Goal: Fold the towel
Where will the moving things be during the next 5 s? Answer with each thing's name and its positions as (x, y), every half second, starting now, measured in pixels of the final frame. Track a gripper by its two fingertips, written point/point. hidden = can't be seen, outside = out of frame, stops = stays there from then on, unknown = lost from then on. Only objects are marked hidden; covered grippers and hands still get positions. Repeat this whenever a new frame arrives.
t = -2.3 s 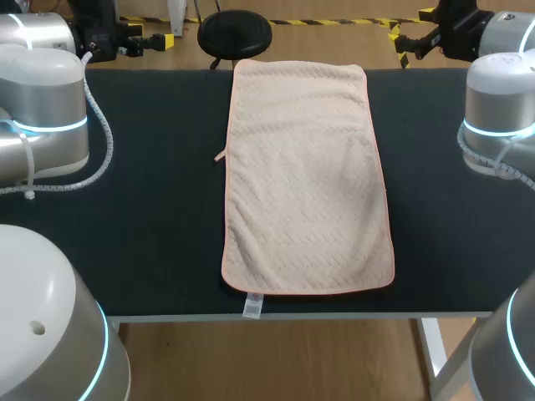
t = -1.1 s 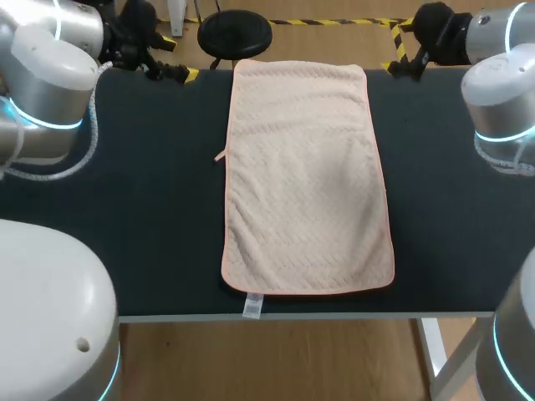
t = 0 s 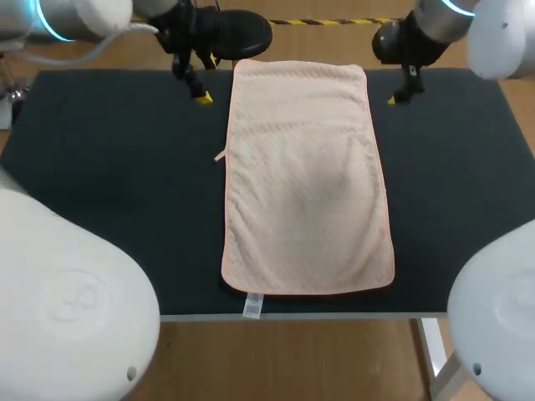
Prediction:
pink towel: (305, 180) (305, 180) (305, 180) (305, 180) (305, 180) (305, 180) (305, 180) (305, 179) (306, 176) (302, 159) (291, 104)
robot's left gripper: (214, 71)/(210, 100) (219, 89)/(223, 119) (223, 111)/(224, 142) (235, 122)/(233, 152) (240, 137)/(240, 165) (239, 133)/(240, 160) (238, 141)/(239, 166) (239, 146)/(240, 165) (241, 147)/(241, 148) (233, 105)/(233, 105) (212, 19)/(212, 20)
robot's right gripper: (389, 103)/(383, 68) (388, 126)/(382, 96) (376, 132)/(379, 102) (376, 146)/(371, 117) (378, 156)/(374, 128) (374, 156)/(369, 130) (371, 164)/(367, 139) (370, 166)/(366, 147) (372, 152)/(372, 151) (375, 112)/(375, 111) (373, 32)/(373, 30)

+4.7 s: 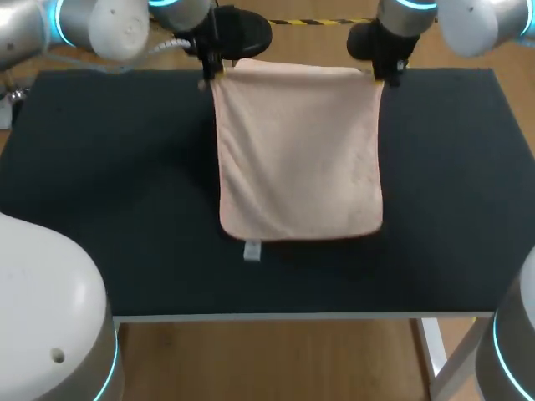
pink towel: (298, 149) (286, 74) (283, 61) (280, 94) (278, 123) (277, 150) (277, 161) stops
robot's left gripper: (223, 72)/(223, 72) outside (202, 0)/(202, 1) (194, 48)/(194, 48) (194, 94)/(194, 94) (198, 117)/(199, 117) (206, 107)/(209, 117) (183, 77)/(188, 107) (173, 83)/(173, 112) stops
robot's right gripper: (375, 84)/(374, 83) outside (377, 18)/(377, 16) (372, 57)/(372, 56) (370, 94)/(370, 92) (360, 122)/(359, 121) (353, 118)/(351, 106) (366, 103)/(362, 68) (370, 104)/(362, 69) (387, 90)/(385, 55) (400, 98)/(413, 70)

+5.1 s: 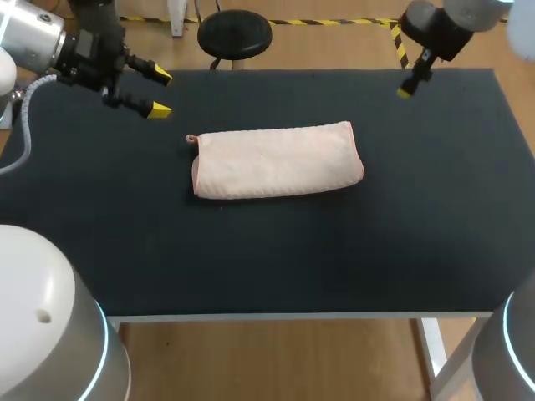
pink towel: (277, 162) (277, 162) (277, 162) (277, 162) (277, 162) (277, 162) (277, 162) (277, 162) (272, 159) (261, 157) (241, 158)
robot's right gripper: (399, 96)/(416, 70) (381, 112)/(404, 101) (364, 135)/(385, 142) (346, 146)/(363, 166) (338, 142)/(355, 161) (333, 145)/(350, 161) (327, 146)/(342, 162) (321, 150)/(337, 164) (325, 145)/(330, 148) (279, 136)/(280, 137) (219, 138)/(220, 138)

